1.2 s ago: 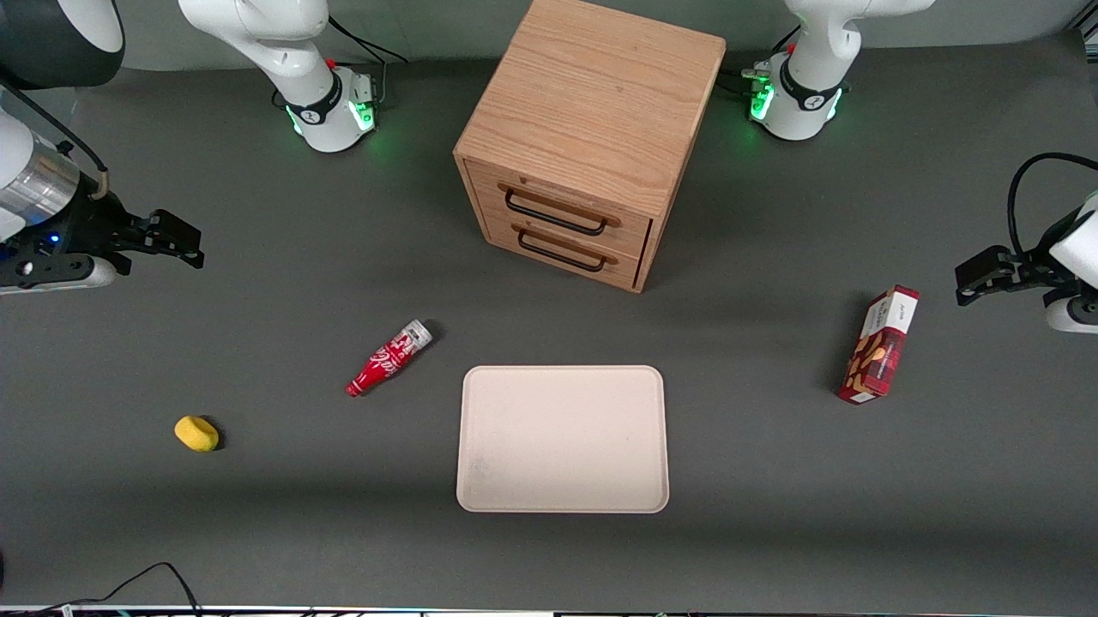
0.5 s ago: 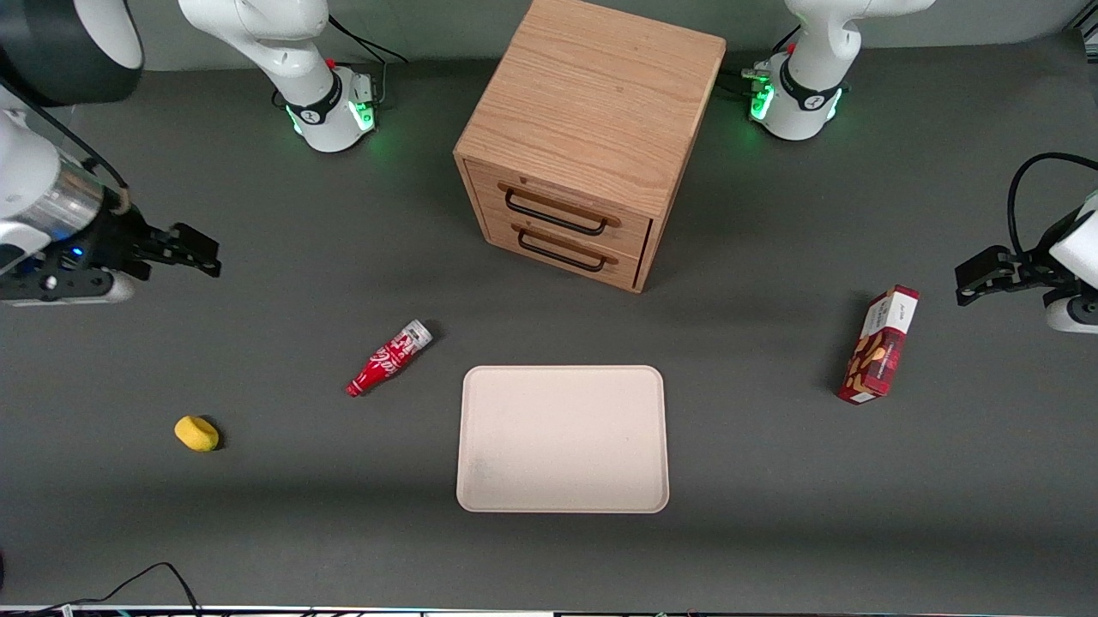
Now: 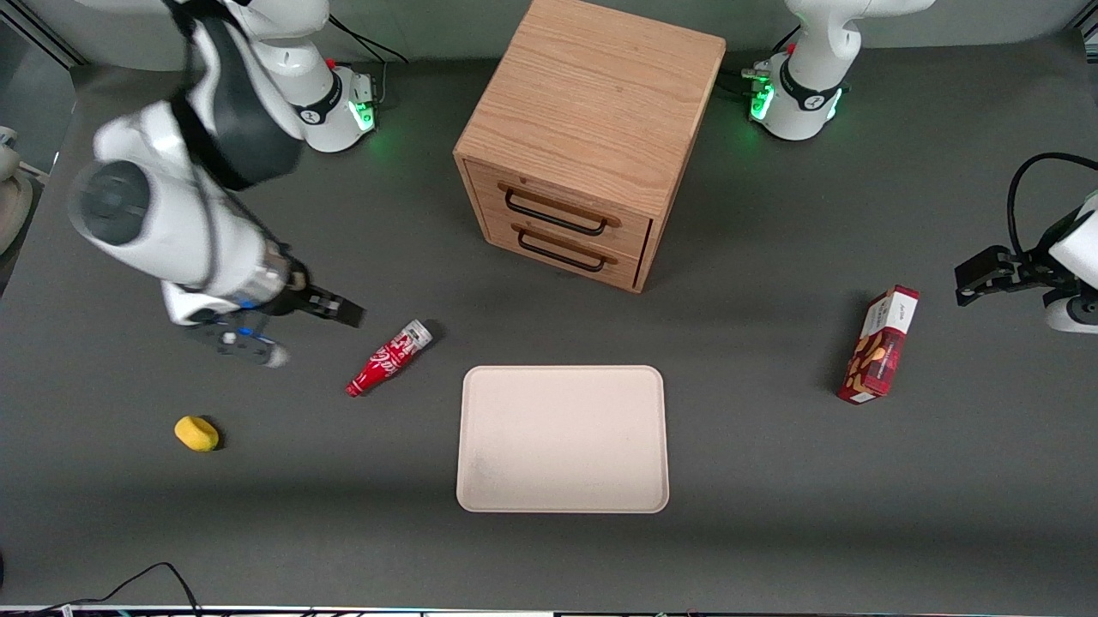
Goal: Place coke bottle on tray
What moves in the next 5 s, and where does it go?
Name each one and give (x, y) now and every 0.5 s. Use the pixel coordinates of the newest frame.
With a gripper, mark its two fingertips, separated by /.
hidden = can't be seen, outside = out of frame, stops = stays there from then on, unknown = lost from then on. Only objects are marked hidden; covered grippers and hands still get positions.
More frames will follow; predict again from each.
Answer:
red coke bottle: (389, 357) (389, 357) (389, 357) (389, 357) (389, 359) (389, 363) (383, 398) (411, 423) (451, 428) (471, 425) (479, 431)
gripper: (307, 303)/(357, 321) (367, 316)/(402, 349) (381, 331)/(409, 365) (384, 331)/(411, 364) (387, 338)/(409, 363) (390, 349)/(405, 366) (379, 385)/(401, 402) (415, 415)/(444, 422) (432, 417)/(460, 419) (461, 412)/(487, 413) (466, 424)/(492, 422)

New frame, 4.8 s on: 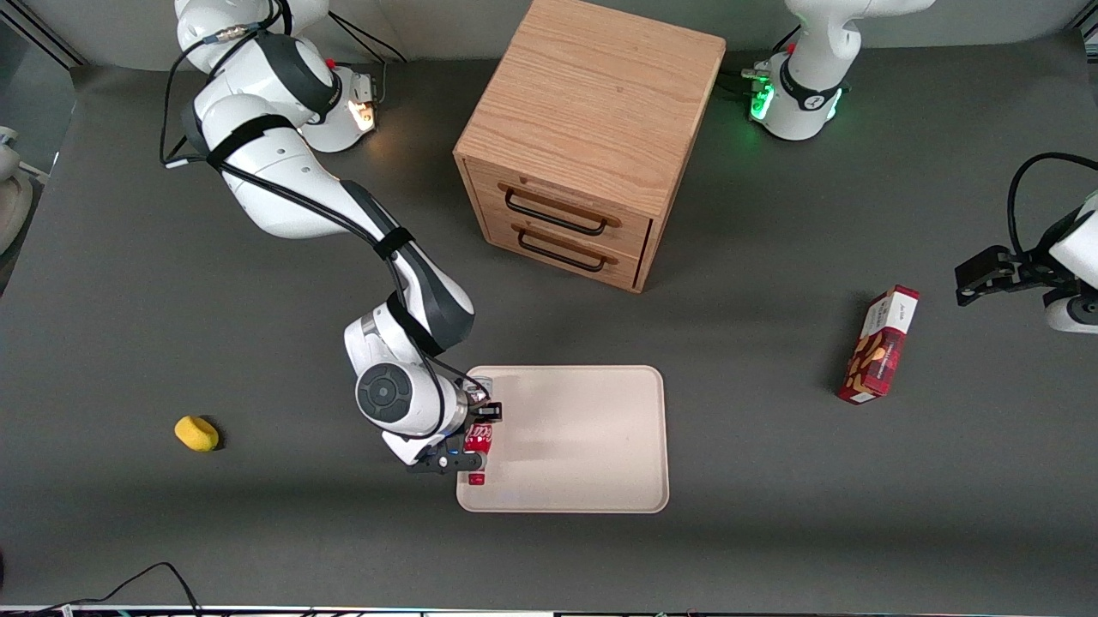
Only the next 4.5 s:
gripper: (467, 419)/(493, 418) (467, 425)/(492, 423) (460, 429)/(505, 425) (460, 431)/(505, 426) (460, 432)/(505, 427) (461, 440)/(507, 435) (420, 440)/(471, 436) (280, 387)/(337, 392) (177, 295)/(237, 296) (125, 267)/(187, 271)

